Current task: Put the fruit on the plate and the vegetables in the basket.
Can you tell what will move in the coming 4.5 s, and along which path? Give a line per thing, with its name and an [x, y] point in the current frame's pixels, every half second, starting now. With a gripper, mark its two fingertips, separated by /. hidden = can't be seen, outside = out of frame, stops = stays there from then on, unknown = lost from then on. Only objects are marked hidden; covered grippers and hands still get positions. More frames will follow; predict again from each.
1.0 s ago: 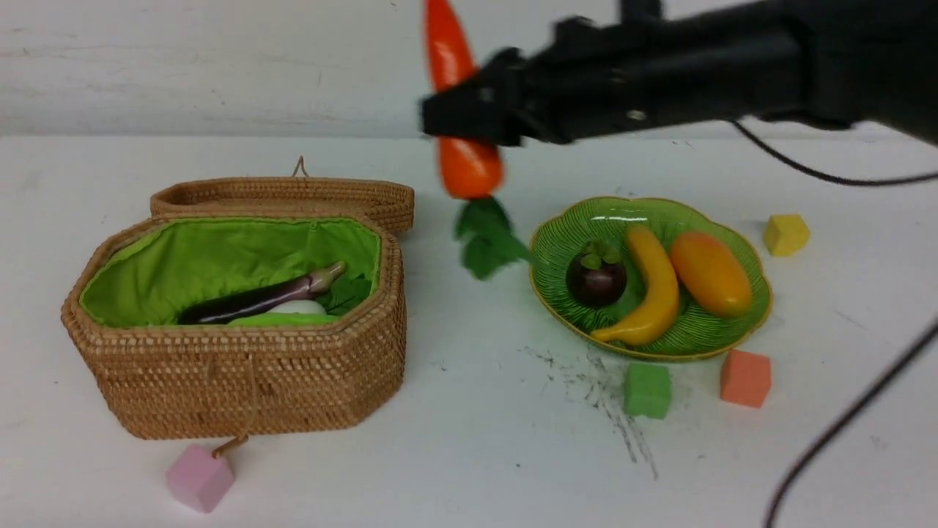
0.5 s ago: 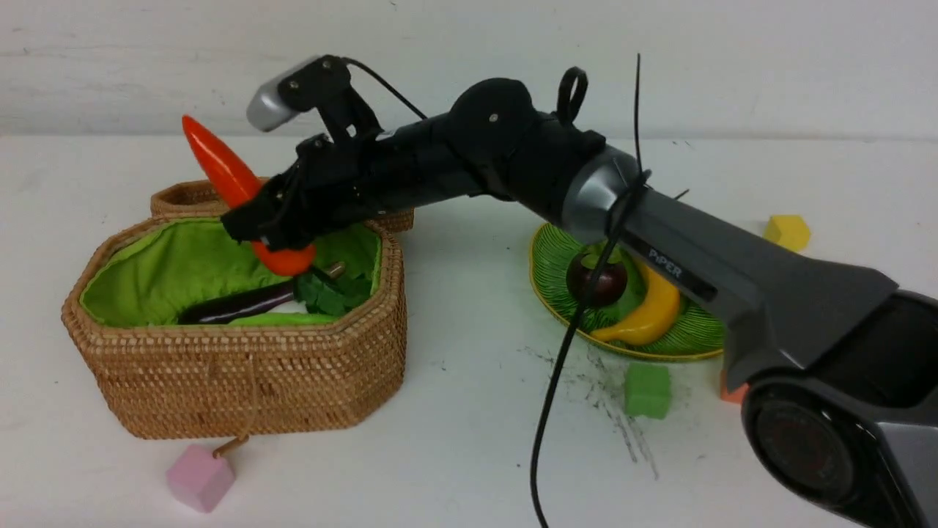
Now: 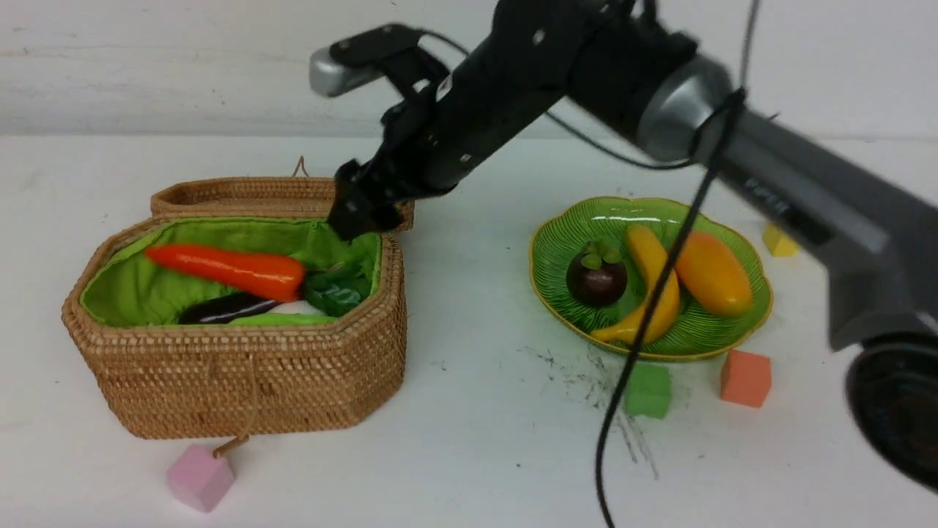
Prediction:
robot's right gripper: [343, 222]/[396, 185] [787, 161]/[817, 146] outside outside outside outside outside stops

